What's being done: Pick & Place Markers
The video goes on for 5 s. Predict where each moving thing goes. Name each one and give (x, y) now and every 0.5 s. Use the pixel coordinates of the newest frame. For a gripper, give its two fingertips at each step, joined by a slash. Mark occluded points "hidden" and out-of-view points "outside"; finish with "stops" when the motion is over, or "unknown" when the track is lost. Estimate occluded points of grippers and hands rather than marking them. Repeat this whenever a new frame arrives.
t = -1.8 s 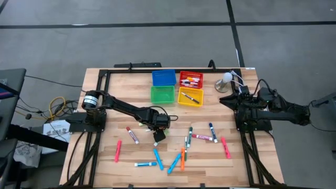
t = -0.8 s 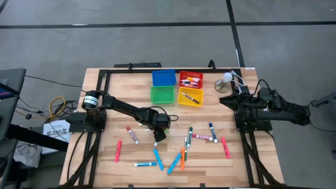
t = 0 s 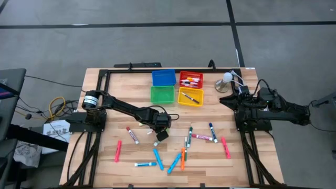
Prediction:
thin red-capped marker: (158, 129) (162, 121) (174, 100) (179, 99) (179, 98) (179, 98) (179, 98) (180, 98) (180, 98) (180, 95) (184, 92)
robot's left gripper: (161, 127)/(161, 128) (166, 118)/(166, 119) (176, 97)/(177, 98) (181, 95)/(181, 96) (181, 94)/(181, 95) (181, 94)/(181, 95) (182, 95)/(182, 96) (182, 93)/(182, 94) (182, 92)/(182, 94) (179, 89)/(182, 95) (166, 84)/(170, 91)
robot's right gripper: (219, 101)/(219, 100) (219, 102)/(219, 100) (216, 104)/(215, 102) (199, 107)/(198, 104) (190, 107)/(187, 101) (179, 105)/(177, 99) (175, 101)/(174, 96) (174, 99)/(174, 98) (174, 98)/(174, 97) (174, 97)/(174, 96) (178, 94)/(179, 94)

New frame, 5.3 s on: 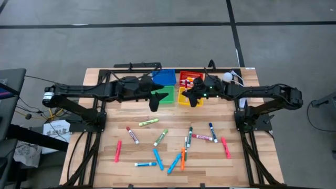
thin red-capped marker: (186, 90) (188, 89) (189, 89) (189, 95) (190, 98) stops
robot's left gripper: (165, 86)/(168, 93) (158, 90)/(162, 96) (153, 89)/(157, 95) (153, 89)/(157, 95) (153, 89)/(157, 95) (153, 91)/(157, 96) (154, 96)/(158, 102) (155, 101)/(158, 108) (155, 106)/(158, 113) (155, 106)/(158, 113) (156, 115)/(157, 122)
robot's right gripper: (182, 93)/(182, 93) (189, 92)/(190, 91) (189, 92)/(190, 91) (190, 98)/(190, 96) (189, 100)/(190, 98) (189, 99)/(190, 96) (188, 105)/(189, 102) (187, 128)/(187, 124) (188, 143)/(188, 140) (190, 152)/(190, 148) (187, 155)/(188, 152)

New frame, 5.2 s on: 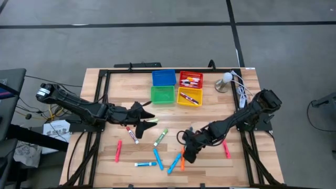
thin green-capped marker: (186, 149) (186, 149) (186, 149) (186, 149) (186, 149) (187, 149) (189, 149) (190, 149) (191, 149) stops
robot's right gripper: (186, 153)/(187, 150) (182, 144)/(184, 142) (181, 146)/(184, 143) (182, 146)/(187, 142) (183, 144)/(188, 140) (184, 144)/(189, 140) (186, 144)/(191, 141) (189, 146)/(193, 143) (191, 148)/(194, 145) stops

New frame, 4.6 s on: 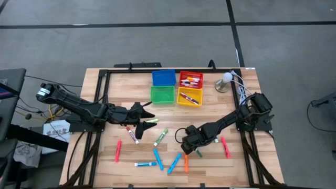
thin green-capped marker: (194, 148) (193, 148) (190, 149) (190, 133) (190, 126) (191, 119) (191, 107) (191, 88) (190, 91) (190, 97) (190, 97)
robot's left gripper: (156, 116)/(157, 124) (156, 116)/(157, 124) (156, 116)/(157, 124) (156, 116)/(157, 124) (156, 116)/(157, 124) (156, 116)/(157, 124) (156, 114)/(157, 122) (155, 112)/(157, 119) (156, 109)/(158, 117) stops
robot's right gripper: (192, 146)/(194, 145) (191, 146)/(192, 145) (186, 147)/(187, 146) (184, 134)/(185, 134) (189, 122)/(189, 121) (195, 120)/(195, 119) (186, 105)/(187, 104) (188, 88)/(189, 87) (186, 91)/(187, 90) (186, 96)/(187, 95) (186, 96)/(187, 95)

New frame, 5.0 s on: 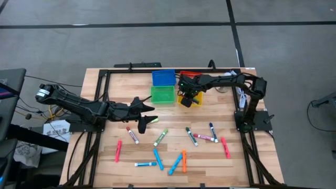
robot's right gripper: (186, 96)/(187, 95) (185, 94)/(186, 92) (182, 88)/(183, 86) (184, 105)/(185, 103) (195, 129)/(196, 125) (209, 138)/(210, 135) (219, 139)/(222, 136) (224, 141)/(231, 135) (219, 150)/(225, 145) (224, 151)/(230, 145) (223, 152)/(229, 148)

